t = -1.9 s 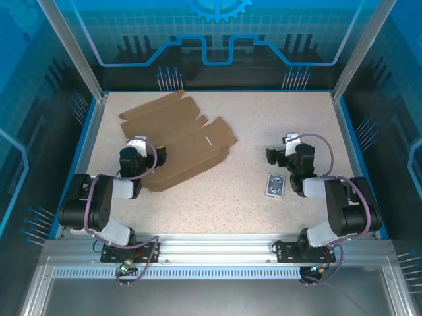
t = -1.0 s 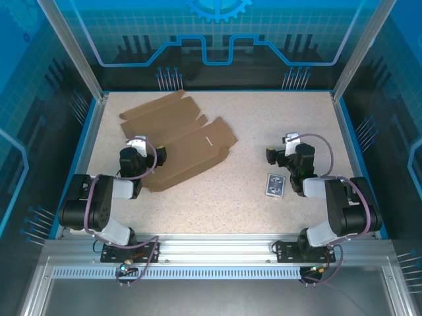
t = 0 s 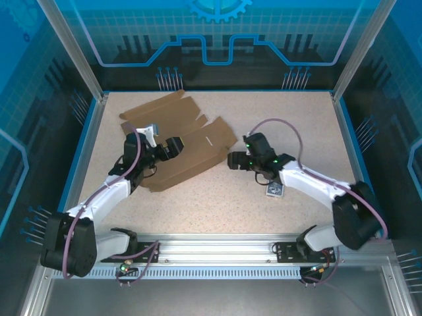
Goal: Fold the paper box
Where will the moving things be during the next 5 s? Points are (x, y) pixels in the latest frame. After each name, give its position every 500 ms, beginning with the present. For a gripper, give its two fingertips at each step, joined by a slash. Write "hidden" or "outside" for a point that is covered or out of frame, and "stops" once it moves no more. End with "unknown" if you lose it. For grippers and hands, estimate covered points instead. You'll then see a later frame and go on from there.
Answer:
brown cardboard box: (177, 142) (177, 142) (182, 139) (192, 136) (201, 132) (201, 132) (195, 133) (193, 132) (193, 130) (193, 128) (195, 127)
robot's left gripper: (165, 146)/(181, 141) (168, 150)/(184, 145) (168, 151)/(184, 146) (166, 149)/(182, 144) (178, 117)/(196, 121) (192, 73)/(208, 96) (202, 80)/(208, 98) (205, 95)/(205, 95) (194, 91)/(194, 91) (190, 85)/(190, 86) (187, 81)/(187, 82)
robot's right gripper: (232, 158)/(251, 158) (215, 157)/(227, 158) (214, 156)/(223, 158) (221, 153)/(222, 153) (248, 124)/(248, 124) (249, 114)/(249, 114) (247, 112)/(247, 112) (243, 111)/(245, 107) (243, 123)/(249, 111) (242, 130)/(246, 124) (250, 121)/(250, 120)

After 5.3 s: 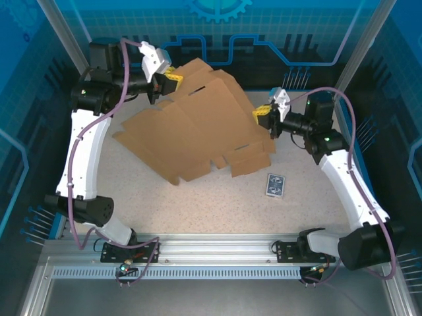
brown cardboard box: (198, 126) (214, 117) (215, 123) (216, 124) (214, 133) (212, 143) (215, 153) (220, 158) stops
robot's left gripper: (182, 76)/(183, 79) (179, 74)/(183, 84) (181, 78)/(182, 79) (180, 75)/(181, 75) (183, 78)/(183, 78) (186, 86)/(186, 86) (185, 100)/(190, 98) (167, 111)/(176, 108) (210, 146)/(216, 145) (219, 157)/(222, 156) (219, 160)/(221, 160)
robot's right gripper: (254, 113)/(254, 112) (262, 108)/(262, 107) (265, 99)/(265, 99) (255, 93)/(255, 93) (252, 96)/(253, 96) (248, 104)/(248, 104) (247, 117)/(247, 116) (252, 126)/(252, 126) (253, 125)/(253, 125) (253, 125)/(253, 125) (249, 125)/(249, 125)

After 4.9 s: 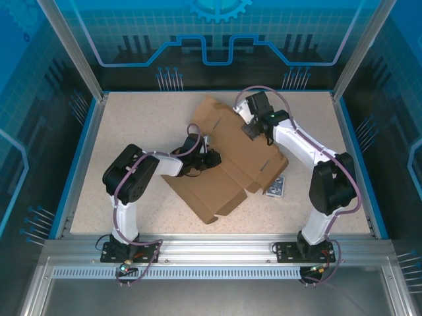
robot's left gripper: (219, 161)/(221, 160) (221, 159)/(222, 158) (221, 158)/(223, 157) (217, 157)/(222, 155) (195, 149)/(200, 146) (181, 129)/(190, 125) (183, 113)/(195, 109) (189, 112)/(199, 109) (196, 114)/(202, 112) (176, 116)/(188, 113) (183, 139)/(193, 138)
robot's right gripper: (251, 125)/(251, 125) (234, 131)/(234, 131) (234, 132)/(234, 132) (232, 126)/(232, 126) (231, 115)/(231, 115) (229, 120)/(229, 120) (229, 120)/(229, 120) (228, 120)/(228, 120) (228, 121)/(228, 121) (234, 121)/(234, 120) (235, 118)/(235, 118)

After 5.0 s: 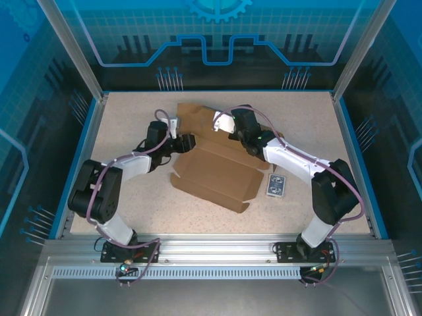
brown cardboard box: (225, 158) (226, 156) (226, 156) (226, 156) (226, 157) (225, 157) (224, 157) (223, 157) (222, 157) (222, 153) (223, 149)
robot's left gripper: (183, 139)/(194, 139) (187, 139)/(197, 138) (190, 135)/(200, 133) (188, 136)/(198, 133) (195, 136)/(203, 134) (204, 142)/(211, 141) (196, 139)/(205, 138) (184, 122)/(193, 120) (192, 112)/(200, 111) (195, 114)/(202, 112) (159, 109)/(168, 106)

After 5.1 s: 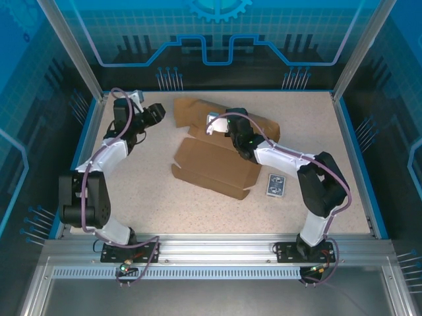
robot's left gripper: (153, 112)/(162, 108) (154, 115)/(163, 109) (165, 115)/(173, 110) (176, 120)/(183, 117) (181, 119)/(188, 118) (183, 120)/(191, 120) (186, 122)/(193, 123) (189, 120)/(198, 123) (190, 115)/(198, 118) (192, 112)/(200, 116) (194, 110)/(202, 115)

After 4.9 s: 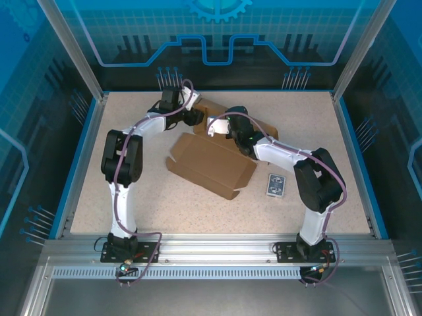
brown cardboard box: (222, 149) (222, 149) (219, 148) (219, 148) (222, 150) (223, 148) (219, 146) (215, 146) (212, 147) stops
robot's left gripper: (194, 111)/(202, 116) (196, 112)/(201, 114) (195, 110)/(198, 111) (193, 109)/(197, 110) (188, 111)/(197, 115) (184, 114)/(197, 118) (167, 106)/(179, 104) (175, 108)/(185, 104) (178, 109)/(183, 107) (171, 113)/(181, 111) (174, 115)/(183, 117)
robot's right gripper: (229, 116)/(229, 116) (229, 116)/(229, 116) (227, 116)/(227, 116) (226, 116)/(226, 116) (228, 115)/(228, 115) (230, 113)/(230, 113) (224, 112)/(224, 111) (214, 113)/(214, 113) stops

